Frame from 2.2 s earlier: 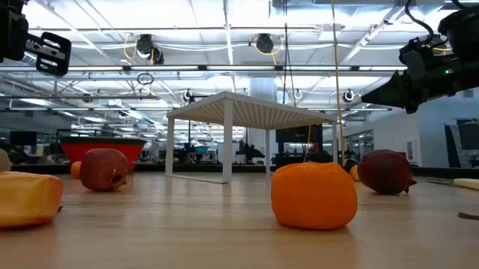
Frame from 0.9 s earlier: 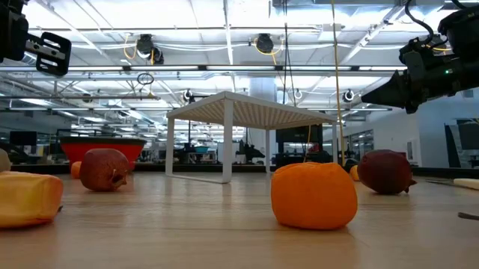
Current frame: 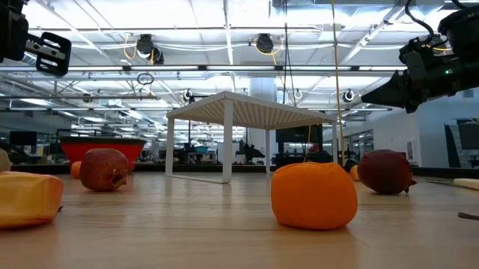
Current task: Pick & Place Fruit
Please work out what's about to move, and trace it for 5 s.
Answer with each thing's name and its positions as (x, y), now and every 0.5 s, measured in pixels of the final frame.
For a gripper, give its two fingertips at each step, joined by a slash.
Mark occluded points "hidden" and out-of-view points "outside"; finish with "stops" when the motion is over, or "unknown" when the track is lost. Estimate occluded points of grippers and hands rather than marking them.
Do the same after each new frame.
robot's left gripper: outside outside outside outside outside (163, 30)/(163, 30) (132, 81)/(132, 81) (72, 96)/(73, 96) (54, 99)/(55, 99) (69, 117)/(69, 117) (66, 125)/(69, 126)
robot's right gripper: (362, 104)/(362, 104) (362, 102)/(362, 102) (360, 94)/(360, 94) stops

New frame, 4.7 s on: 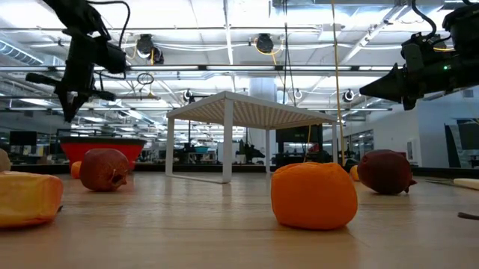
red and grey colander: (103, 154) (103, 154) (103, 154) (103, 154) (103, 154) (103, 154) (106, 149) (112, 133) (143, 83) (168, 17) hidden
robot's left gripper: (66, 122)/(66, 122) (65, 125)/(72, 126) (56, 128)/(77, 131) (46, 140)/(70, 144) (49, 152)/(73, 155) (55, 153)/(60, 153) (62, 148)/(63, 148) (78, 122)/(78, 122) (116, 83)/(116, 83) (152, 25)/(152, 24) outside

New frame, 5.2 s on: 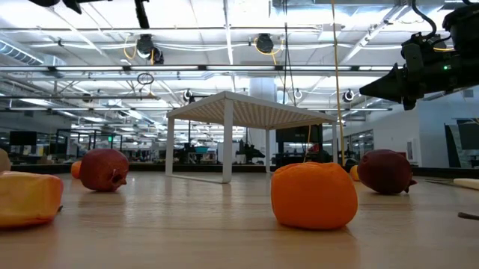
red and grey colander: hidden hidden hidden (209, 4) (230, 16) (229, 36) (225, 49) (224, 56) (222, 64) (227, 63) (230, 64)
robot's left gripper: outside outside outside (195, 15)/(195, 15) (206, 28)/(206, 27) (195, 50)/(195, 49) (200, 56)/(201, 55) (197, 66)/(197, 66) (195, 68)/(195, 68) (195, 75)/(196, 75) (199, 74)/(200, 73)

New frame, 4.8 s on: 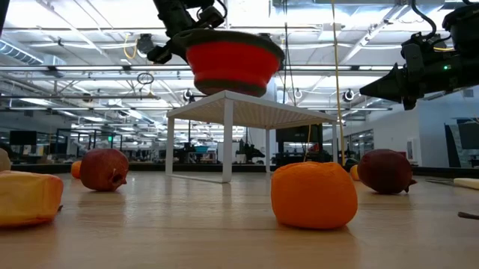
red and grey colander: (231, 62) (229, 67) (227, 70) (226, 70) (224, 71) (221, 73) stops
robot's left gripper: (200, 73)/(201, 73) (198, 75)/(199, 74) (194, 76)/(196, 75) (194, 77)/(196, 76) (193, 77)/(196, 76) (185, 81)/(199, 75) (183, 82)/(198, 76) (140, 53)/(156, 46) (116, 34)/(134, 27) (119, 31)/(136, 24) (131, 35)/(145, 28)
robot's right gripper: (360, 93)/(360, 93) (360, 93)/(360, 93) (360, 93)/(360, 93) (360, 92)/(360, 92) (360, 92)/(360, 92) (360, 92)/(360, 92) (360, 92)/(360, 92) (360, 92)/(360, 92) (360, 92)/(360, 92) (360, 92)/(360, 92) (358, 76)/(358, 76)

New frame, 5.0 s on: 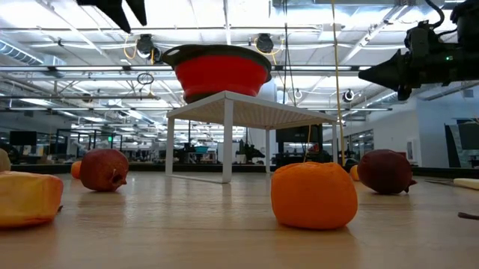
robot's left gripper: (131, 35)/(145, 28) (126, 70)/(139, 58) (131, 83)/(137, 68) (136, 101)/(138, 84) (135, 107)/(137, 91) (133, 105)/(134, 88) stops
robot's right gripper: (358, 76)/(358, 76) (355, 78)/(355, 78) (343, 78)/(343, 78) (346, 85)/(346, 85) (364, 100)/(364, 100) (370, 112)/(371, 112) (371, 123)/(378, 124) (366, 123)/(385, 124) (367, 137)/(389, 137) (364, 148)/(388, 148) (367, 167)/(392, 168)

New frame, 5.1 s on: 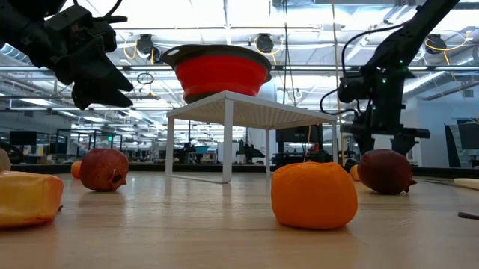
bright red toy fruit: hidden hidden (376, 130) (355, 86) (334, 41) (330, 19) (319, 13) (315, 10) (321, 3) (312, 1) (301, 2)
robot's left gripper: (134, 104)/(133, 89) (134, 104)/(133, 89) (134, 103)/(133, 88) (141, 92)/(140, 74) (152, 65)/(152, 39) (171, 23)/outside outside outside outside outside outside
robot's right gripper: (366, 169)/(391, 170) (369, 168)/(387, 169) (361, 130)/(379, 135) (339, 63)/(350, 76) (325, 38)/(331, 49) (321, 5)/(322, 8) (312, 9)/(311, 10) outside/(304, 6) outside outside outside

